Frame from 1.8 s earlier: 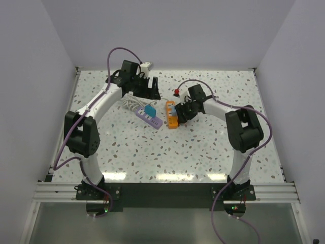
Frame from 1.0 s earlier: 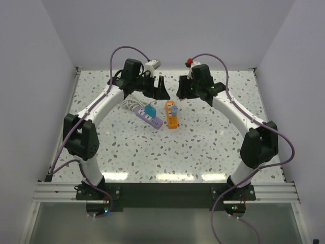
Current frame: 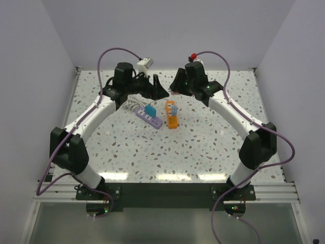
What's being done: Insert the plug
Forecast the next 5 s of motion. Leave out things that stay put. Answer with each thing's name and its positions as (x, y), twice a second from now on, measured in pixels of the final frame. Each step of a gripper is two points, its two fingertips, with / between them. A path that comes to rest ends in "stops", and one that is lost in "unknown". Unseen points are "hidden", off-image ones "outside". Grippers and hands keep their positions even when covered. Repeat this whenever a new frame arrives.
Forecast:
pink plug: (175, 91) (173, 88) (172, 87) (171, 85) (170, 84) (168, 88) (166, 87) (165, 82) stops
robot's left gripper: (158, 91)/(168, 94) (158, 89)/(168, 91) (161, 87)/(170, 88) (163, 86)/(168, 86) (164, 85)/(168, 85) (163, 90)/(166, 89) (163, 88)/(165, 87) (164, 85)/(165, 85) stops
robot's right gripper: (172, 87)/(180, 89) (170, 82)/(178, 85) (165, 81)/(172, 85) (162, 79)/(170, 83) (161, 78)/(168, 82) (159, 82)/(169, 87) (162, 81)/(173, 88) (164, 78)/(170, 84) (165, 76)/(168, 79) (165, 80)/(168, 82) (166, 81)/(167, 82)

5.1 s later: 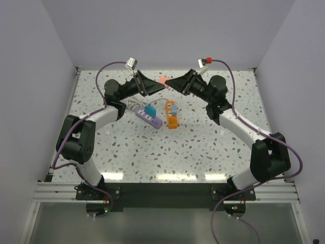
pink plug: (164, 81) (170, 66) (173, 85) (175, 100) (175, 102) (173, 102) (172, 102) (173, 103) stops
robot's left gripper: (164, 86)/(164, 85) (157, 92)/(160, 87) (151, 91)/(161, 89) (152, 99)/(163, 98) (150, 99)/(162, 99) (150, 100)/(162, 100) (151, 100)/(162, 100) (151, 100)/(163, 100) (151, 100)/(163, 100) (151, 100)/(162, 100) (145, 93)/(158, 93)
robot's right gripper: (166, 81)/(168, 82) (174, 58)/(178, 58) (172, 89)/(176, 89) (175, 98)/(179, 97) (174, 99)/(178, 98) (172, 98)/(176, 98) (170, 99)/(175, 99) (172, 101)/(177, 100) (173, 104)/(178, 103) (173, 105)/(178, 104) (168, 101)/(179, 99)

